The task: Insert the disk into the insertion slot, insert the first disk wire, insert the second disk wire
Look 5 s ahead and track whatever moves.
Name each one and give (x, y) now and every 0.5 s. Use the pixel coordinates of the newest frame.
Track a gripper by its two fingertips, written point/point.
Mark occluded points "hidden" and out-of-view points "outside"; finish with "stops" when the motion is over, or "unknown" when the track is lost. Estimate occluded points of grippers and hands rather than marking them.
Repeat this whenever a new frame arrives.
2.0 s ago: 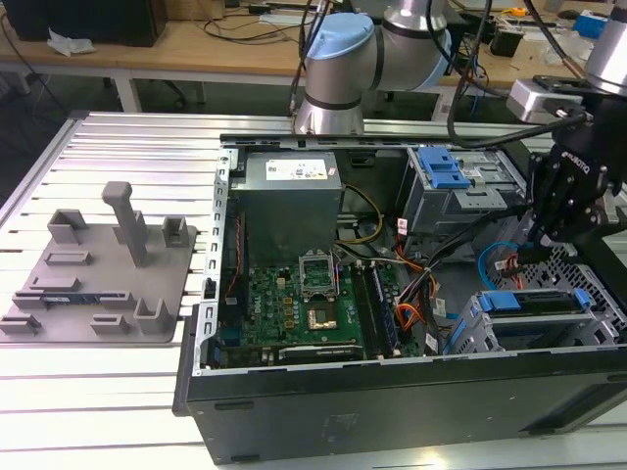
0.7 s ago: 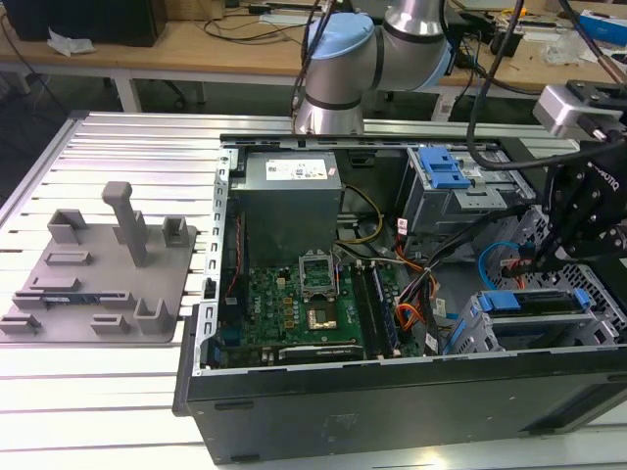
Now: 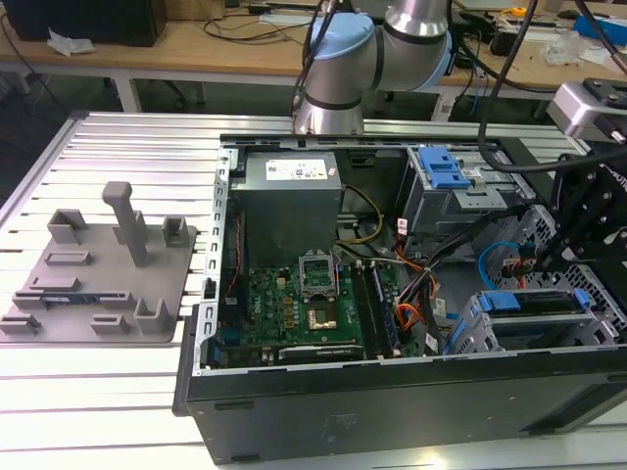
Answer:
gripper: (552, 262)/(555, 267) (557, 267)/(560, 272) (558, 267)/(561, 272) (558, 267)/(561, 272) (561, 269)/(564, 274) (563, 271)/(566, 277) (564, 274)/(567, 280) (564, 277)/(567, 283) stops

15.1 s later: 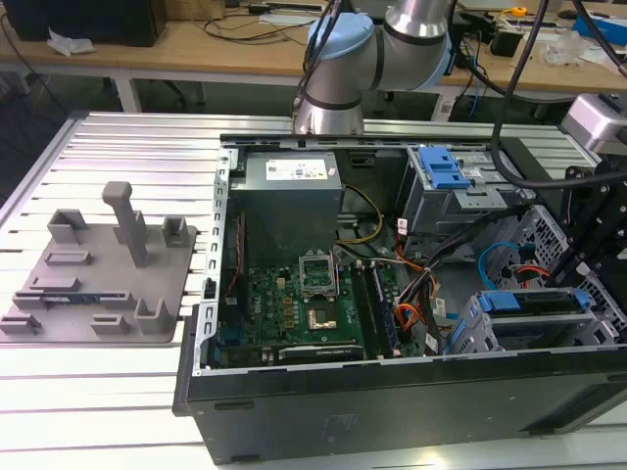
gripper: (564, 276)/(567, 281) (565, 277)/(568, 282) (565, 279)/(568, 284) (565, 279)/(568, 284) (563, 281)/(567, 286) (562, 282)/(566, 287) (561, 284)/(565, 289) (560, 286)/(564, 291) (559, 288)/(562, 293) (558, 288)/(563, 295) (561, 271)/(576, 293)

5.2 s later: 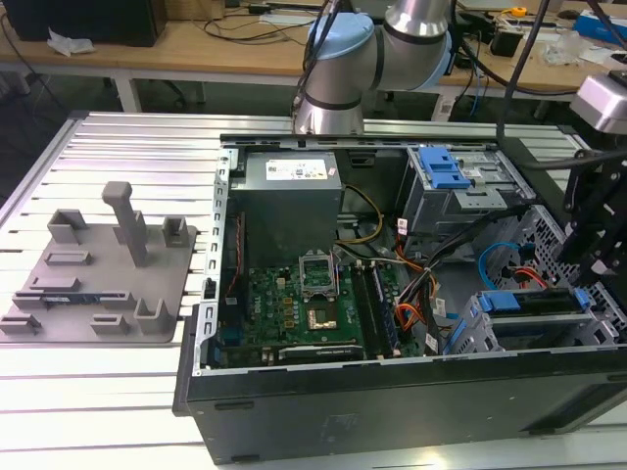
gripper: (566, 263)/(582, 284) (568, 259)/(584, 280) (568, 259)/(584, 280) (568, 259)/(584, 280) (566, 255)/(582, 276) (558, 246)/(574, 264) (546, 236)/(560, 252) (537, 240)/(552, 256) (536, 242)/(552, 258) (535, 244)/(552, 260) (522, 247)/(538, 263)

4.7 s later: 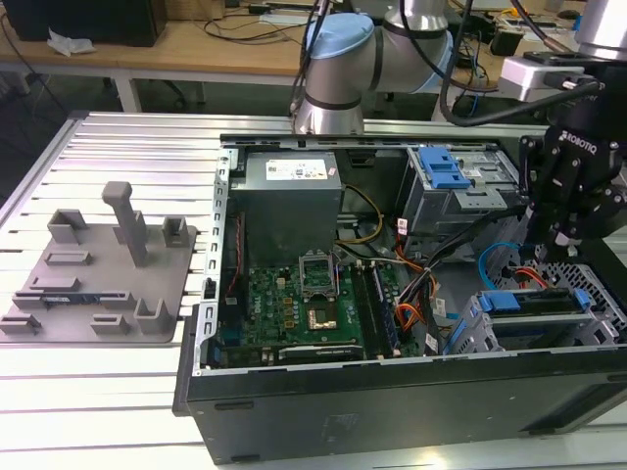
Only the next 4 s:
gripper: (531, 245)/(548, 261) (523, 247)/(540, 263) (520, 247)/(537, 263) (517, 243)/(535, 258) (520, 242)/(537, 257) (520, 242)/(537, 257) (519, 245)/(535, 259) (521, 250)/(532, 259) (524, 253)/(528, 256)

